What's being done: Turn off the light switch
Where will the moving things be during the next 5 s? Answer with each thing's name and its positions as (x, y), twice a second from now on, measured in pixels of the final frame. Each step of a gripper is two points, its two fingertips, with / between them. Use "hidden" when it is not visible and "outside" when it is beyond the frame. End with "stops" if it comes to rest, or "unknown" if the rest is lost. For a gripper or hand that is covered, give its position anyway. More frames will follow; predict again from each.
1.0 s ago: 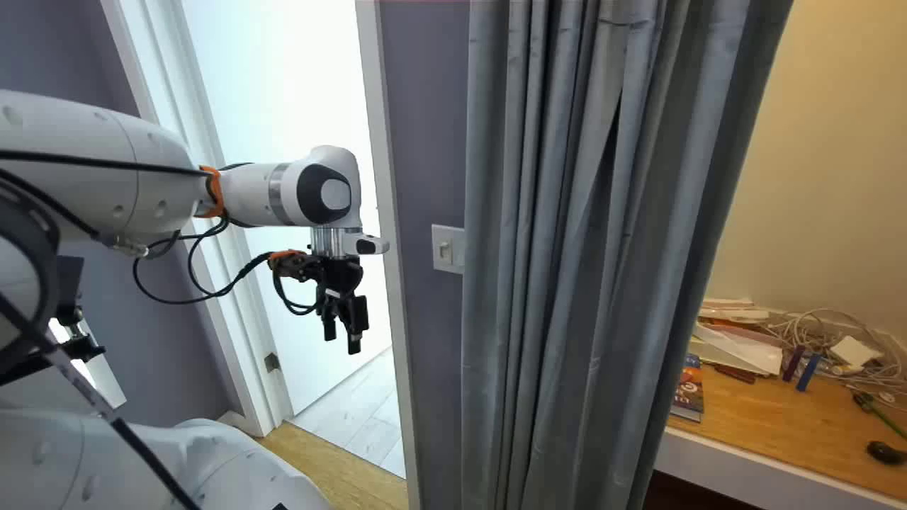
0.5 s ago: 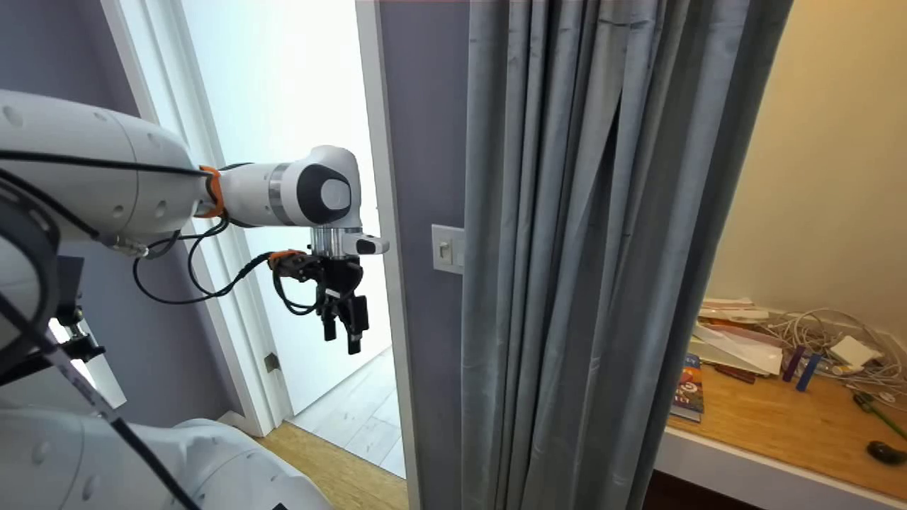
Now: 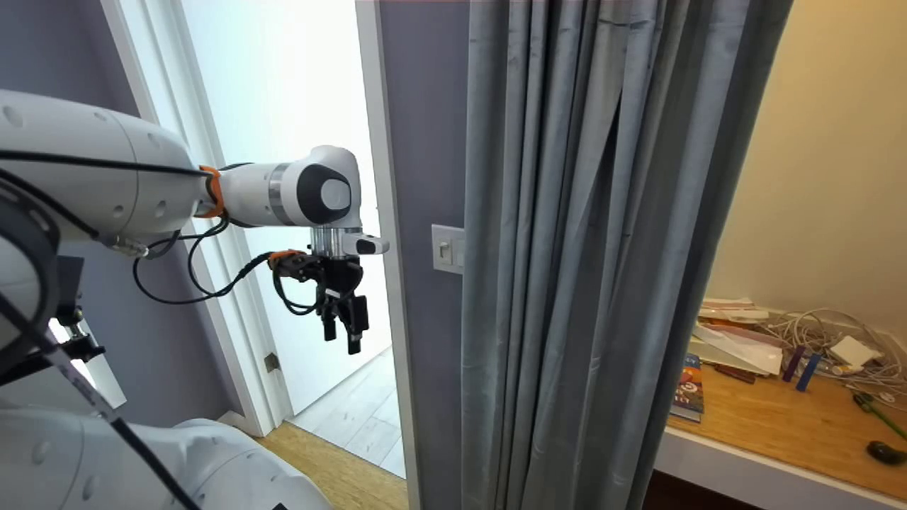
gripper: (356, 351)/(334, 339) (359, 349)/(338, 337) (378, 341)/(357, 323) (380, 344)/(360, 322) (386, 333)/(365, 310) (418, 290)/(396, 261) (419, 269)/(395, 237) (420, 269)/(396, 237) (426, 280)/(407, 246) (419, 288)/(411, 254) (433, 268)/(431, 253)

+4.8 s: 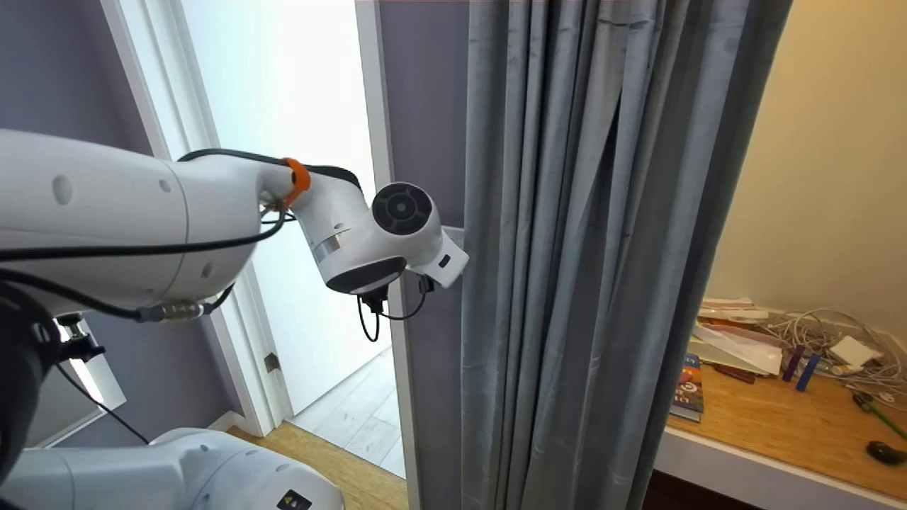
gripper: (427, 277)/(423, 255) (434, 259)/(434, 258) (438, 246)/(438, 246) (441, 242)/(441, 242) (441, 246)/(441, 246) (451, 251)/(451, 250) (456, 256)/(456, 255) (458, 262)/(458, 261) (461, 263)/(461, 263) (471, 276)/(471, 276) (458, 283)/(458, 281)

